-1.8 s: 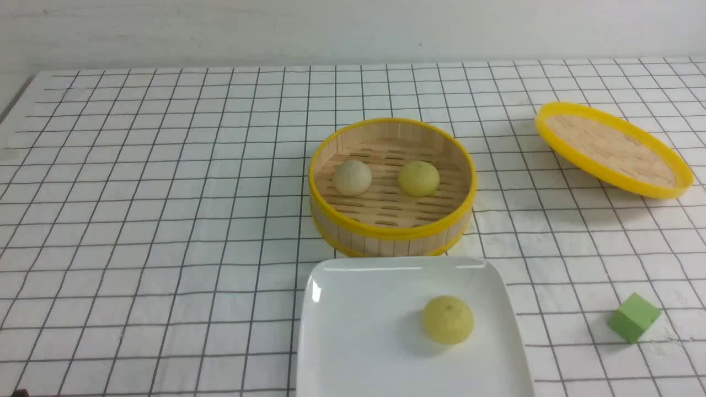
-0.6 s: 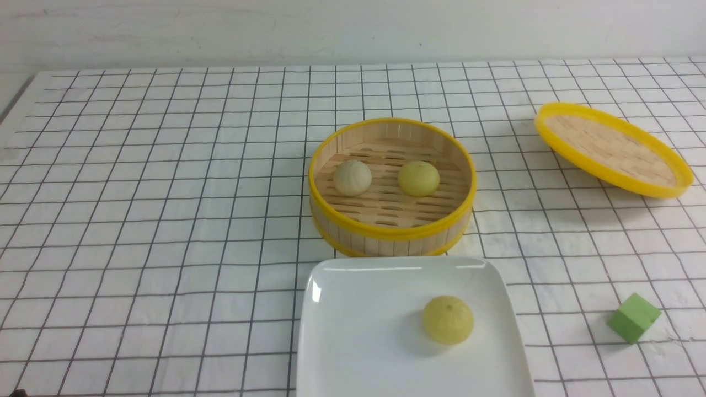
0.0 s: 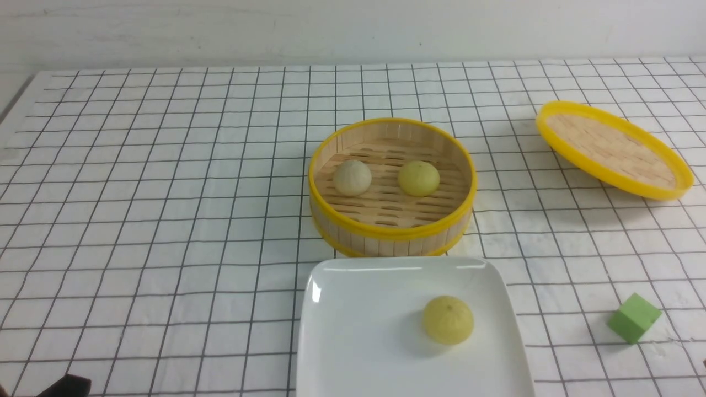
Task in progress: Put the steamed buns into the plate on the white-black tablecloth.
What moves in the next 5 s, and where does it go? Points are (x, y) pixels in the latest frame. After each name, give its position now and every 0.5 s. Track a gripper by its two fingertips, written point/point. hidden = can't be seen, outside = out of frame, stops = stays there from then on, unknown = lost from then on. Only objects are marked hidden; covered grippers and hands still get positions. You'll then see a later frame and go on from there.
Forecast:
yellow steamed bun: (418, 179) (418, 179) (418, 179) (418, 179) (427, 157) (439, 130) (455, 285) (460, 369) stops
robot's left gripper: outside/(73, 386) outside (162, 376)/(162, 376) (176, 345)/(179, 344) (173, 337)/(178, 335) (171, 335)/(179, 332) (167, 337)/(177, 333) (161, 343)/(182, 333) (197, 256)/(197, 256) (317, 161)/(332, 160) (339, 183)/(360, 186)
robot's right gripper: outside outside (590, 318)/(592, 317) (439, 203)/(449, 200) (407, 177)/(428, 171) (434, 124)/(436, 124) (462, 352)/(466, 349) (433, 360)/(468, 337) (668, 277)/(668, 277) (699, 366)/(699, 366) (696, 365)/(696, 365)

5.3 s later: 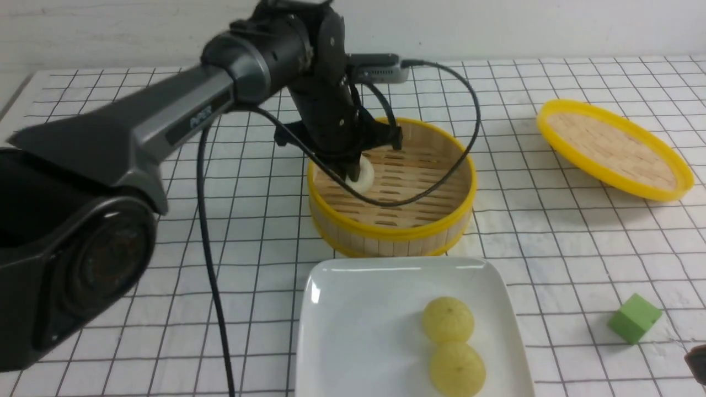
white steamed bun: (354, 175) (304, 184) (338, 276) (344, 326) stops
robot's left gripper: (352, 172)/(354, 172) (271, 95)/(275, 95) (335, 298)/(339, 298) (331, 295)/(363, 299) (329, 279)/(357, 285) (336, 284)/(344, 286) (337, 290)/(337, 290) (337, 288)/(338, 289) (337, 282)/(338, 283) (305, 188)/(306, 189) (129, 245)/(131, 246)
robot's right gripper: (696, 365)/(696, 364) (695, 360)/(697, 358) (686, 349)/(687, 348) outside outside (697, 383)/(700, 377) (702, 368)/(705, 359) outside outside outside outside

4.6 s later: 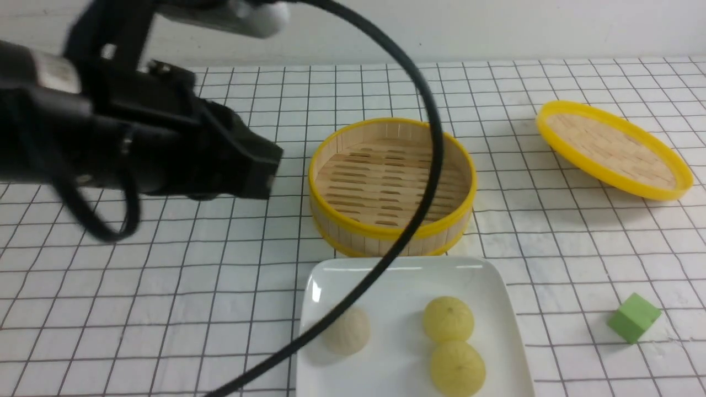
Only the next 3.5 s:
robot's left gripper: (274, 163)/(276, 163) (111, 319)/(113, 319) (100, 367)/(102, 367) (75, 352)/(78, 352) (100, 343)/(105, 344) (25, 391)/(33, 390) outside outside

